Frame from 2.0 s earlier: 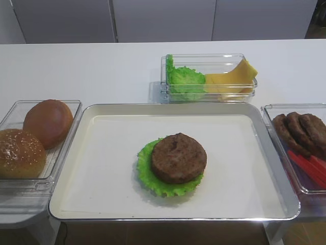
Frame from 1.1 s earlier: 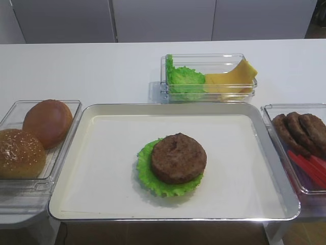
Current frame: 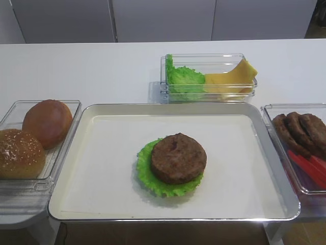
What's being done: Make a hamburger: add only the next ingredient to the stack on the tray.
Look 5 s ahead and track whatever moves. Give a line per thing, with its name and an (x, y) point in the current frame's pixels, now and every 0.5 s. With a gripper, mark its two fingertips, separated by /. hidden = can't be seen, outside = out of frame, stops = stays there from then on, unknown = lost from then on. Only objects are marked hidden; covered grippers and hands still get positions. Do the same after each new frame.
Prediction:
sesame top bun: hidden hidden hidden hidden (1, 124) (21, 59) (86, 70) (139, 112) (172, 140) (177, 144) (179, 138)
robot's left gripper: outside outside outside outside outside outside (79, 74)/(82, 69) (125, 103)/(127, 98) (163, 135)/(166, 130) (161, 136)/(164, 131) (165, 126)/(168, 121)

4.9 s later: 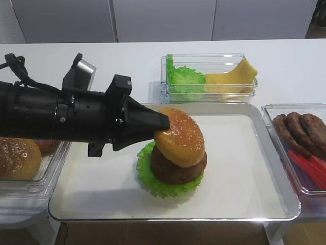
sesame top bun: (179, 137) (180, 142) (181, 142) (179, 147) (176, 150) (174, 152) (175, 153) (176, 154) (179, 153) stops
robot's left gripper: (165, 128)/(167, 124) (166, 135)/(169, 130) (167, 135)/(170, 130) (163, 141)/(172, 128) (157, 155)/(171, 139) (149, 156)/(168, 139) (152, 157)/(170, 138) (150, 157)/(168, 137) (152, 148)/(169, 126) (151, 147)/(169, 128) (113, 137)/(134, 126)

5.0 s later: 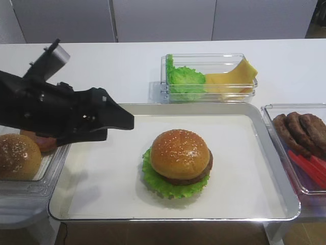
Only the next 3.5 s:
robot's left gripper: (108, 136)/(130, 126) (4, 148)/(34, 152) outside outside outside outside outside outside

